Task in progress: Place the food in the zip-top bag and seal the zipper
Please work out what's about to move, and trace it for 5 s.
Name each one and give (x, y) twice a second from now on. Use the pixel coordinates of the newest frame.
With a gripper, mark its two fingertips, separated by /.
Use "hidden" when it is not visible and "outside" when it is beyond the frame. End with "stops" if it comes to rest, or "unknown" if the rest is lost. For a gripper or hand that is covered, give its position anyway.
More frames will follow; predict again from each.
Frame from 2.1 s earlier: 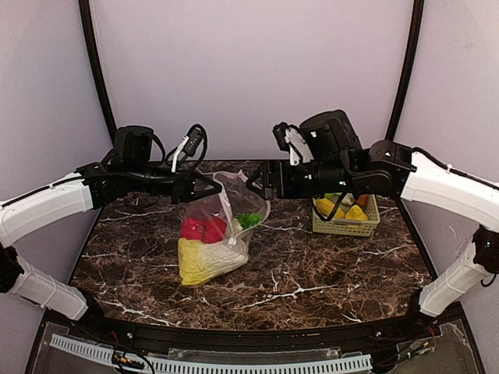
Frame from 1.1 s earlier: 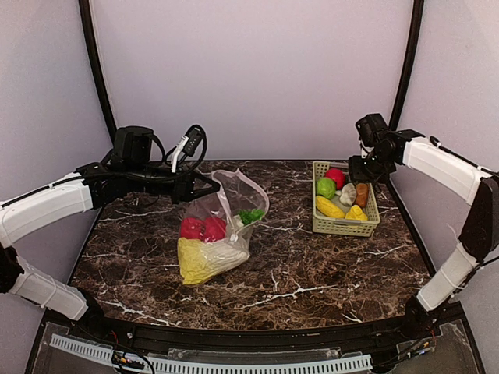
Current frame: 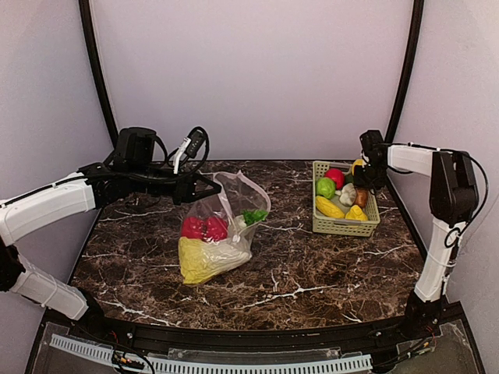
brown potato: (362, 195) (360, 198) (363, 192) (368, 184) (373, 176) (323, 189) (265, 205) (244, 209) (229, 215) (220, 217) (218, 218)
right gripper: (356, 189)/(372, 193) (352, 192)/(369, 196) (355, 185)/(369, 191) (360, 176)/(371, 185) (364, 167)/(373, 179) (313, 175)/(328, 187) (251, 193)/(264, 200) (232, 199)/(242, 209) (225, 200)/(235, 214) (223, 195)/(233, 214) (242, 189)/(250, 205)

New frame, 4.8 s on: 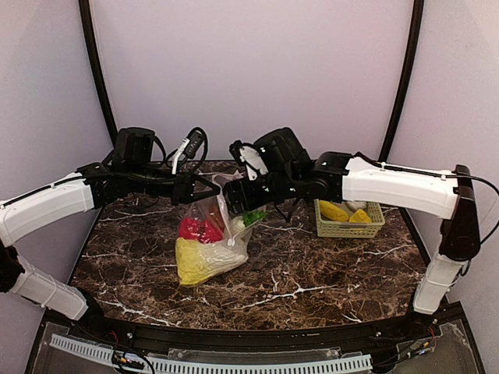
brown potato: (218, 217) (218, 218) (218, 218) (218, 218) (218, 218) (218, 218) (218, 218) (218, 218) (221, 225) (221, 227) (213, 231)
white garlic bulb: (356, 199) (356, 199) (356, 199) (356, 200) (356, 201) (358, 200) (363, 189) (347, 174) (297, 203) (261, 214) (242, 224)
white radish with green leaves: (241, 223) (242, 226) (242, 226) (242, 226) (242, 226) (242, 226) (242, 226) (242, 226) (246, 233) (247, 235) (245, 237)
right gripper: (224, 192)/(233, 213) (269, 184)/(275, 193) (339, 179)/(342, 193) (345, 197)/(362, 200) (343, 201)/(362, 202) (347, 202)/(362, 202) (353, 191)/(364, 192) (345, 175)/(350, 178) (299, 203)/(302, 208) (262, 214)/(264, 219) (238, 218)/(241, 226)

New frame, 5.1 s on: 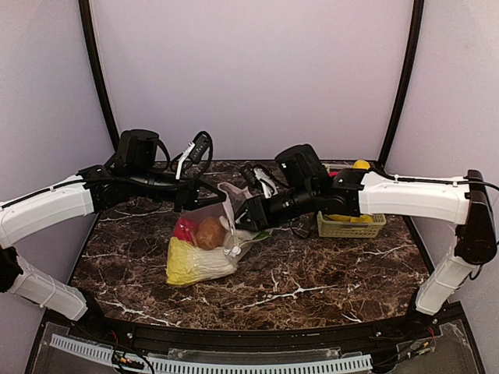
clear zip-top bag: (216, 235) (218, 235) (218, 235) (218, 235) (263, 191) (267, 207) stops
brown potato: (210, 233) (212, 233) (212, 233) (212, 233) (277, 245) (260, 248) hidden hidden hidden hidden hidden
white garlic bulb: (240, 227) (244, 226) (244, 226) (244, 226) (277, 231) (268, 240) (254, 224) (253, 224) (253, 224) (249, 225) (246, 227)
yellow and white napa cabbage: (200, 261) (200, 261) (200, 261) (200, 261) hidden hidden (267, 246) (267, 246) (267, 246) (261, 248) (258, 250)
red pepper: (191, 231) (191, 231) (191, 231) (191, 231) (295, 195) (290, 214) (289, 222) (289, 223) (289, 223) (287, 228) (284, 231)
white radish with green leaves: (243, 237) (244, 236) (244, 236) (244, 236) (274, 201) (272, 210) (270, 201) (270, 200) (270, 200) (271, 205) (269, 208)
left gripper: (226, 196)/(226, 199) (226, 196)/(226, 199) (226, 196)/(226, 199) (226, 196)/(226, 199) (223, 156)/(223, 159) (228, 177)/(229, 182) (205, 200)/(216, 217) (218, 196)/(229, 208) (227, 191)/(231, 196) (226, 191)/(227, 194) (223, 192)/(224, 195)
right gripper: (235, 217)/(238, 227) (261, 196)/(266, 204) (267, 221)/(270, 226) (264, 225)/(266, 228) (272, 165)/(273, 171) (269, 189)/(270, 193) (271, 172)/(272, 176) (271, 171)/(272, 175) (271, 171)/(272, 175) (286, 161)/(287, 165) (312, 163)/(314, 168)

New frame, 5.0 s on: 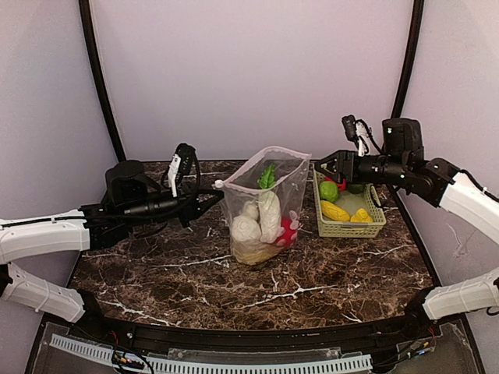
clear zip-top bag: (265, 204) (263, 205) (262, 205) (261, 206) (261, 223) (260, 245) (260, 246) stops
brown potato: hidden hidden hidden hidden (269, 238) (257, 252) stops
white garlic bulb: (246, 228) (244, 228) (244, 228) (237, 225) (229, 241) (228, 259) stops
yellow and white napa cabbage: (257, 250) (256, 251) (255, 250) (252, 251) (245, 271) (238, 287) stops
red pepper: (284, 231) (283, 233) (283, 233) (282, 236) (276, 262) (268, 281) stops
white radish with green leaves: (269, 208) (267, 210) (267, 209) (267, 209) (265, 228) (266, 251) stops
left gripper: (223, 192)/(224, 196) (220, 195)/(221, 198) (218, 194)/(219, 197) (207, 186)/(207, 189) (204, 191)/(204, 194) (207, 212)/(207, 215) (207, 213)/(207, 216) (206, 214)/(206, 218) (205, 215)/(205, 218) (204, 215)/(204, 219) (202, 212)/(206, 222)
right gripper: (314, 164)/(316, 168) (309, 165)/(311, 170) (302, 169)/(303, 173) (312, 168)/(313, 172) (320, 174)/(319, 182) (327, 165)/(323, 179) (241, 194)/(234, 209) (208, 199)/(203, 212) (201, 206)/(199, 215) (198, 209)/(198, 217) (196, 211)/(197, 217)

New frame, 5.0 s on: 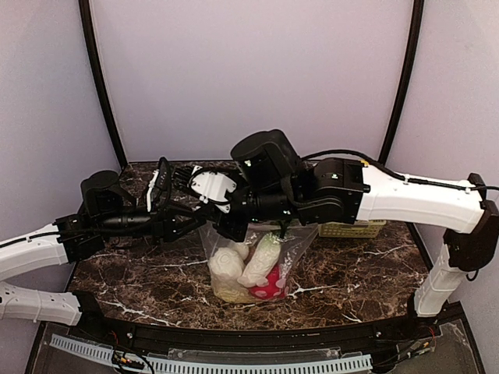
clear zip-top bag: (258, 249) (258, 249) (256, 250) (251, 251) (255, 246) (255, 247) (255, 247) (252, 247) (243, 245) (239, 245) (238, 244)
brown potato: (257, 252) (255, 255) (253, 257) (251, 257) (252, 253) (251, 253) (251, 253) (249, 253) (245, 254) (242, 254) (240, 253)
white garlic bulb: (227, 262) (227, 263) (225, 265) (222, 265) (223, 259) (222, 257) (221, 256) (220, 258) (216, 256) (211, 256) (209, 255)
yellow and white napa cabbage: (238, 288) (237, 289) (235, 291) (232, 293) (231, 288) (231, 287) (231, 286) (230, 287) (228, 286) stops
red pepper: (267, 282) (266, 283) (265, 284) (263, 284) (261, 282) (260, 282) (259, 283) (259, 284) (257, 283) (252, 283) (250, 282)
white radish with green leaves: (264, 254) (264, 255) (264, 255) (261, 255) (262, 253) (261, 254) (260, 256) (259, 256) (256, 256) (252, 257) (251, 255)
left gripper: (202, 212)/(206, 222) (204, 212)/(208, 222) (209, 217)/(209, 221) (204, 216)/(205, 221) (208, 205)/(210, 218) (212, 203)/(213, 213) (215, 202)/(217, 208) (214, 201)/(214, 205) (203, 198)/(203, 201) (195, 197)/(195, 200) (195, 196)/(195, 199)
right gripper: (196, 211)/(196, 217) (198, 211)/(198, 215) (204, 209)/(205, 213) (216, 210)/(217, 214) (233, 207)/(233, 210) (232, 209)/(233, 212) (231, 210)/(232, 214) (237, 211)/(237, 215) (263, 214)/(264, 218) (291, 222)/(292, 225) (296, 224)/(297, 228)

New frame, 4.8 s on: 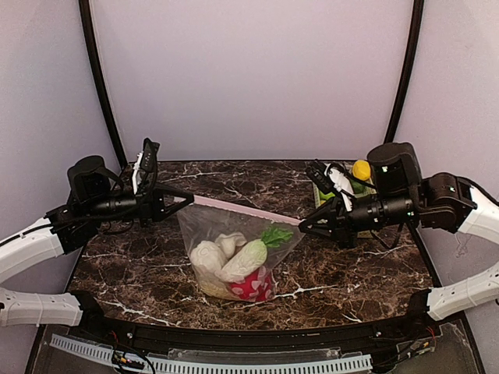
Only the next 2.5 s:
left gripper: (193, 197)/(193, 200) (196, 193)/(196, 197) (191, 187)/(193, 193) (174, 184)/(175, 188) (137, 183)/(138, 187) (119, 182)/(119, 186)
right gripper: (299, 225)/(299, 228) (293, 223)/(294, 227) (307, 197)/(294, 217) (325, 180)/(333, 191) (362, 183)/(368, 199) (380, 185)/(385, 203)

